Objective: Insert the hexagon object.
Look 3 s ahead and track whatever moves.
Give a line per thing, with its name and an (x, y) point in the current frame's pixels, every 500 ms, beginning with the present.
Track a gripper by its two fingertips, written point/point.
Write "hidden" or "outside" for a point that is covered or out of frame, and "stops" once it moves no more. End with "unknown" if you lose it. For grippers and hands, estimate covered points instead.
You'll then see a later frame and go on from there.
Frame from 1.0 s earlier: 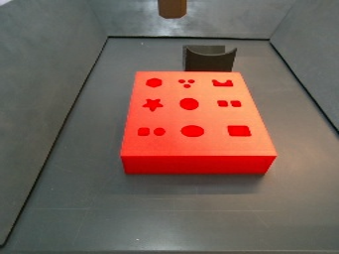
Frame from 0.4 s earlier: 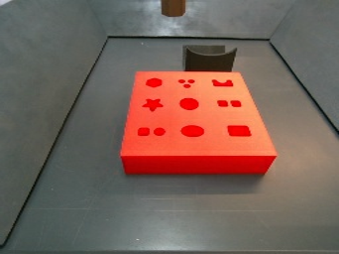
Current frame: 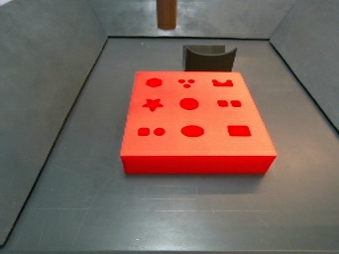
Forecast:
brown hexagonal peg: (166, 3) (165, 22) (156, 49) (153, 58) (156, 64) (159, 69) (161, 73)
gripper: outside (174, 13)/(153, 16) (164, 40)/(146, 44) (161, 49)/(143, 53) (161, 50)/(142, 53) (164, 60)/(147, 64) (168, 66)/(152, 71)

